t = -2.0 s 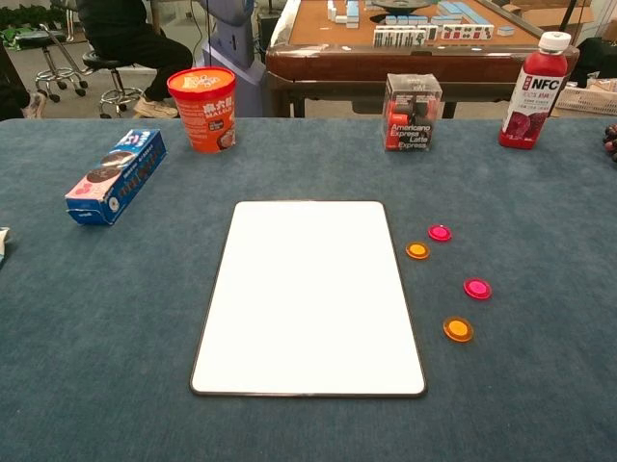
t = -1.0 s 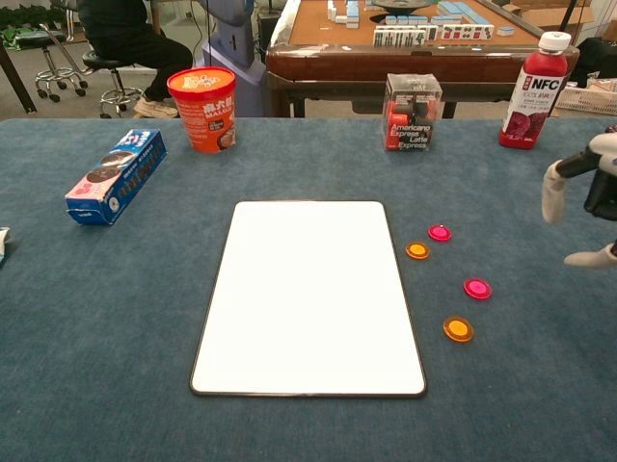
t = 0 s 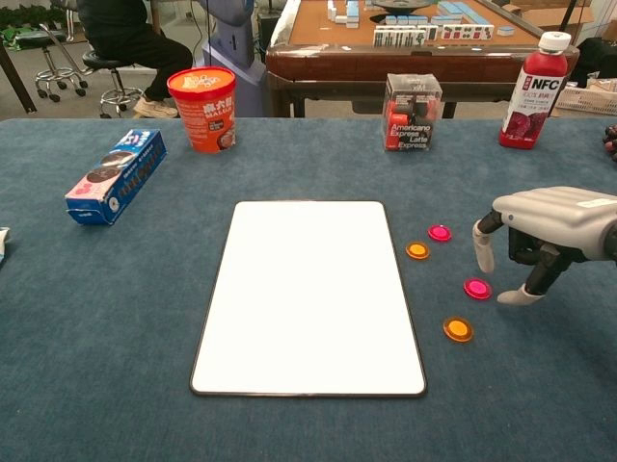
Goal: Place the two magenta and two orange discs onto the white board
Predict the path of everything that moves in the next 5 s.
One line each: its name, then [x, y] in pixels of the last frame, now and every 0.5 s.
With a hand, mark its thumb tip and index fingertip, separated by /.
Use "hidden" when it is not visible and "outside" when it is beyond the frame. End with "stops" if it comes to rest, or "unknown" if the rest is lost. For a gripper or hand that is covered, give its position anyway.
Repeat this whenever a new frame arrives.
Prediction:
magenta disc: [477, 288] [477, 288] [477, 288] [476, 288] [472, 285] [448, 274] [387, 285] [388, 314] stops
right robot hand: [499, 299]/[487, 270] [499, 300]/[479, 269] [491, 300]/[474, 272] [486, 301]/[471, 275] [478, 297]/[467, 273] [455, 287]/[443, 262] [394, 299]/[380, 272] [394, 322]/[358, 272] [421, 285]/[389, 237] [436, 236]/[417, 208] [445, 241]/[427, 213]

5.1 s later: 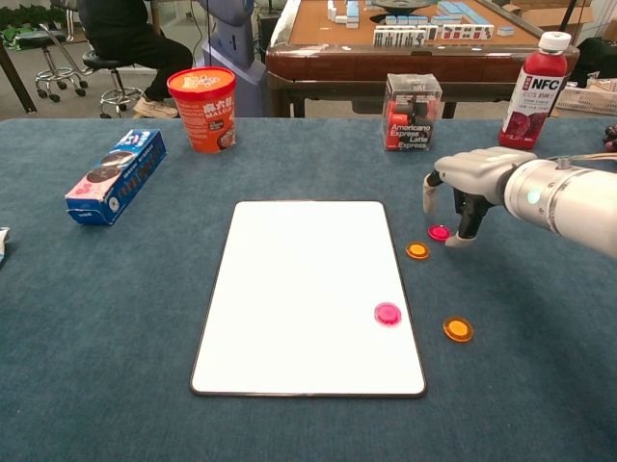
magenta disc: [440, 233] [440, 233] [442, 235] [442, 218] [399, 229] [367, 266] [360, 294] [351, 306] [345, 316] [343, 325] [343, 325]
right robot hand: [446, 243]/[429, 214] [442, 245]/[433, 223] [440, 245]/[436, 227] [441, 231]/[435, 211] [400, 244]/[389, 220] [370, 282]/[355, 255] [364, 311]/[347, 284] [360, 323]/[338, 296] [360, 322]/[335, 290] [382, 313]/[356, 274] [454, 313]/[426, 273]

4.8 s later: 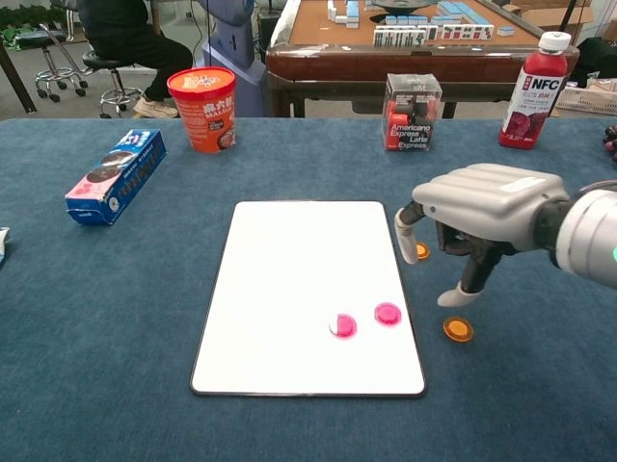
orange disc: [458, 329] [458, 329] [458, 329] [458, 329] [458, 329] [458, 329] [457, 326] [433, 275] [382, 238] [347, 224] [341, 238]
right robot hand: [439, 301]/[412, 262] [476, 330]/[449, 289] [489, 344]/[461, 304] [477, 344]/[453, 308] [472, 344]/[450, 312] [469, 348]/[448, 315] [465, 342]/[448, 314] [438, 291]/[425, 264] [386, 251]/[377, 228] [350, 236]/[344, 215] [354, 242]/[335, 201]

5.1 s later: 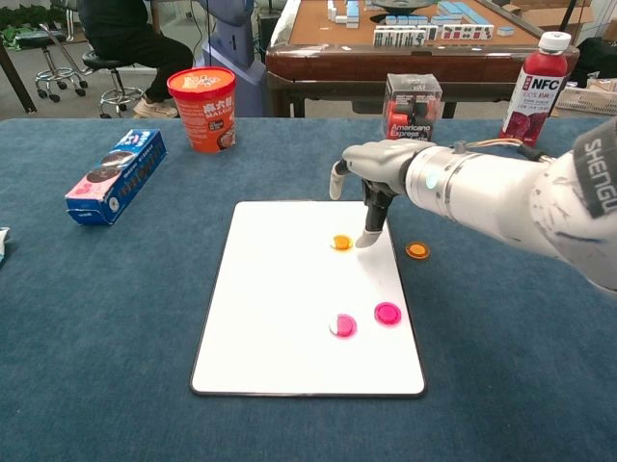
orange disc: [417, 250] [417, 250] [417, 250] [417, 250] [417, 250] [420, 248] [402, 219] [353, 215] [314, 239] [308, 246] [308, 258]
right robot hand: [357, 244]/[335, 198] [424, 244]/[404, 205] [430, 262]/[415, 233] [427, 263]/[414, 237] [422, 264]/[410, 241] [420, 261]/[412, 240] [400, 232]/[393, 212] [352, 230]/[346, 208] [314, 252]/[308, 231] [307, 257]/[299, 232] [308, 256]/[287, 211]

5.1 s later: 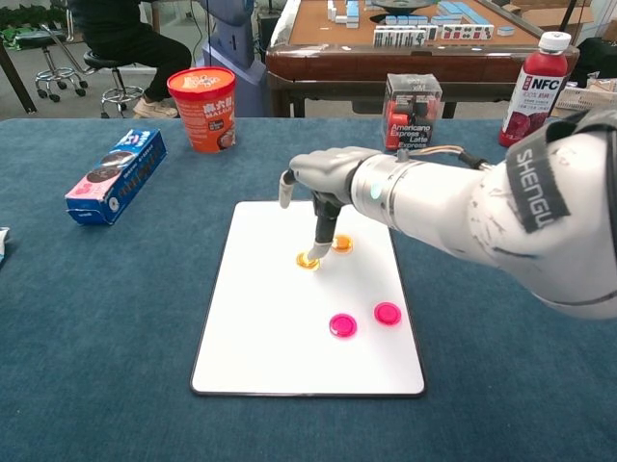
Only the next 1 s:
right robot hand: [308, 256]/[284, 207] [400, 181]/[379, 142] [615, 120]/[596, 77]

